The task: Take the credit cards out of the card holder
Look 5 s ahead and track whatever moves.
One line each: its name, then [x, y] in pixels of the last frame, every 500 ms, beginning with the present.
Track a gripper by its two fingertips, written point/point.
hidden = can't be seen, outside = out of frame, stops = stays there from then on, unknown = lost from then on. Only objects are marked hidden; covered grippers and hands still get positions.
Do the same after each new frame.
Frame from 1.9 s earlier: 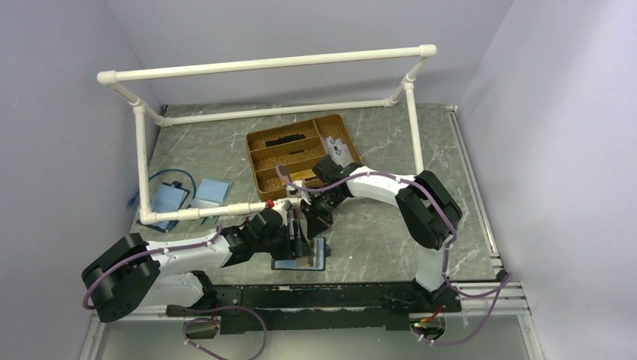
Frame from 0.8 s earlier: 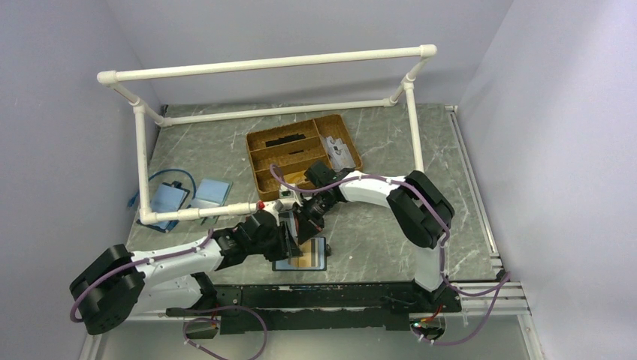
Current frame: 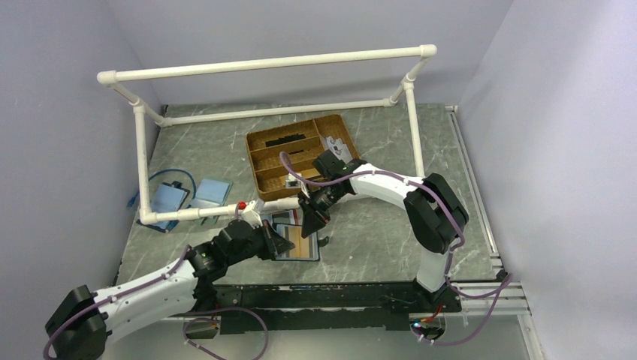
blue card holder: [295, 242] [291, 238] [286, 234] [286, 234] [286, 237] [285, 242] [284, 249] stops
gold credit card: [301, 243] [298, 237] [296, 232] [296, 233] [297, 235] [301, 236] [306, 234] [310, 202] [312, 167] stops
robot's left gripper: [293, 244]/[293, 244] [294, 240]/[294, 240] [295, 235]/[295, 235] [292, 234]/[295, 234] [288, 238]/[288, 238] [285, 241]/[285, 241] [279, 249]/[279, 249] [277, 253]/[277, 253] stops
robot's right gripper: [302, 236]/[302, 234] [300, 234]/[300, 231] [299, 233]/[299, 231] [299, 232]/[299, 232] [301, 234]/[301, 234] [306, 235]/[306, 235] [310, 233]/[310, 233] [316, 201]/[316, 201] [316, 159]/[316, 159] [321, 161]/[321, 161] [314, 173]/[314, 173]

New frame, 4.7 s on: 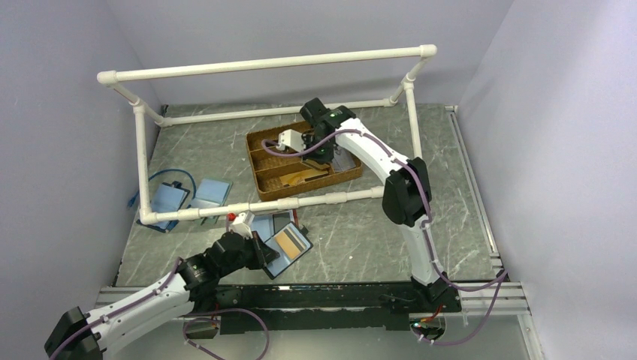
blue card holder: [285, 250] [285, 250] [285, 250] [285, 250] [285, 250] [285, 250] [285, 250] [287, 250] [298, 248] [321, 243] [315, 248]
gold credit card: [317, 162] [314, 167] [312, 171] stops
gold credit card: [292, 243] [292, 243] [292, 243] [292, 243] [292, 243] [292, 243] [292, 243] [295, 242] [306, 240] [328, 240] [322, 245]
robot's left gripper: [278, 254]/[278, 254] [279, 254]/[279, 254] [279, 254]/[279, 254] [279, 254]/[279, 254] [279, 254]/[279, 254] [279, 252]/[279, 252] [279, 252]/[279, 252] [281, 252]/[281, 252] [300, 242]/[300, 242] [318, 240]/[318, 240] [301, 253]/[301, 253]
robot's right gripper: [320, 164]/[320, 164] [314, 172]/[314, 172] [315, 171]/[315, 171] [316, 171]/[316, 170] [316, 170]/[316, 170] [317, 168]/[317, 168] [310, 169]/[309, 161] [312, 172]/[314, 162] [329, 208]/[330, 197] [334, 218]/[331, 207] [325, 240]/[323, 236]

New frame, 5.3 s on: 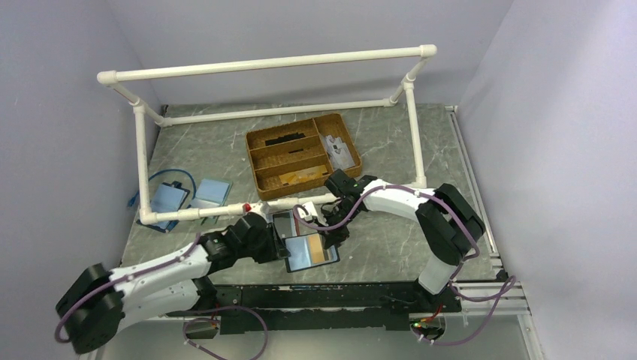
gold credit card: [318, 249] [318, 249] [318, 249] [318, 249] [318, 249] [316, 250] [310, 251] [309, 252] [308, 253] [304, 254] [298, 255]
robot's left gripper: [282, 255]/[289, 253] [292, 246]/[300, 244] [305, 247]/[309, 245] [306, 248]/[311, 246] [308, 249]/[313, 247] [309, 249]/[309, 249] [301, 249]/[301, 249] [301, 253]/[304, 251] [300, 252]/[300, 252] [292, 254]/[292, 254] [286, 258]/[286, 258]

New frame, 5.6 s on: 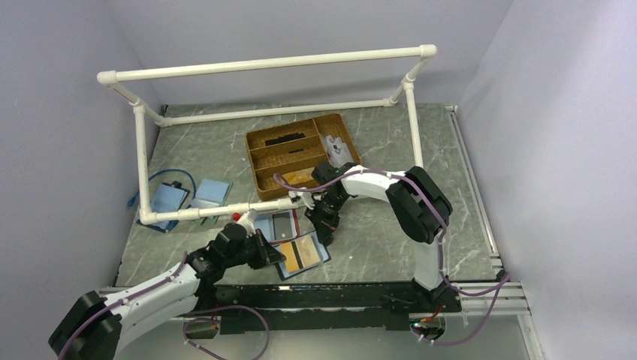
gold credit card: [292, 257] [297, 248] [303, 237] [309, 228] [310, 223] [314, 207] [319, 163] [319, 160] [316, 167] [312, 171] [309, 174]
robot's left gripper: [284, 257]/[284, 257] [283, 253]/[283, 253] [290, 243]/[290, 243] [302, 230]/[302, 230] [303, 225]/[303, 225] [277, 222]/[294, 225] [265, 231]/[285, 229] [261, 233]/[282, 232] stops
robot's right gripper: [321, 241]/[321, 241] [323, 236]/[323, 234] [324, 224]/[322, 215] [320, 223]/[317, 214] [314, 224]/[314, 223] [322, 215]/[322, 215] [325, 157]/[325, 157] [322, 159]/[322, 159] [320, 165]/[320, 165] [316, 169]/[316, 169] [316, 165]/[315, 156]

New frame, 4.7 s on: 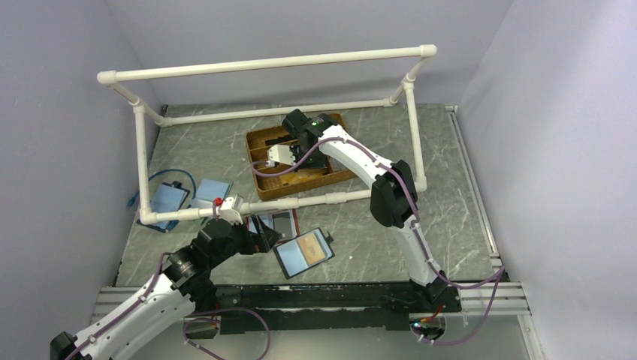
robot's left gripper: [259, 235]/[280, 234] [260, 236]/[280, 234] [273, 239]/[290, 235] [283, 243]/[293, 237] [289, 249]/[297, 244] [296, 249]/[303, 245] [300, 248]/[307, 245] [301, 248]/[306, 246] [296, 248]/[304, 243] [292, 248]/[302, 241] [291, 246]/[302, 239]
robot's right gripper: [316, 168]/[316, 168] [319, 160]/[320, 149] [325, 206]/[326, 194] [314, 227]/[315, 220] [313, 236]/[315, 230] [314, 240]/[317, 235] [314, 241]/[317, 236] [309, 243]/[310, 241] [307, 245]/[308, 244] [306, 248]/[306, 247] [305, 251]/[305, 250]

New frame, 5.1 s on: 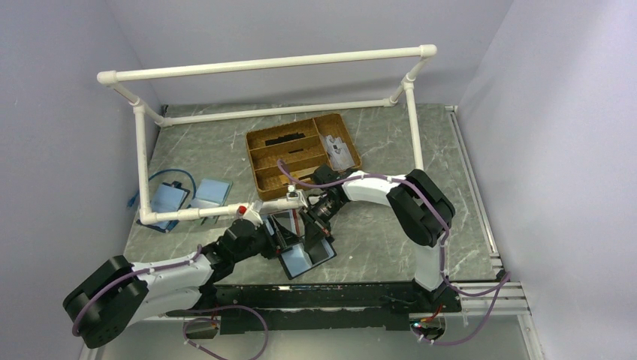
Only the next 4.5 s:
gold credit card: [306, 253] [305, 254] [301, 257] [301, 257] [299, 255] [298, 250] [299, 249] [302, 246] [303, 243] [308, 239]
robot's left gripper: [292, 245]/[302, 239] [292, 247]/[301, 240] [292, 246]/[298, 241] [293, 246]/[294, 246] [294, 244]/[294, 244] [294, 239]/[294, 239] [296, 238]/[296, 238] [299, 236]/[299, 236] stops

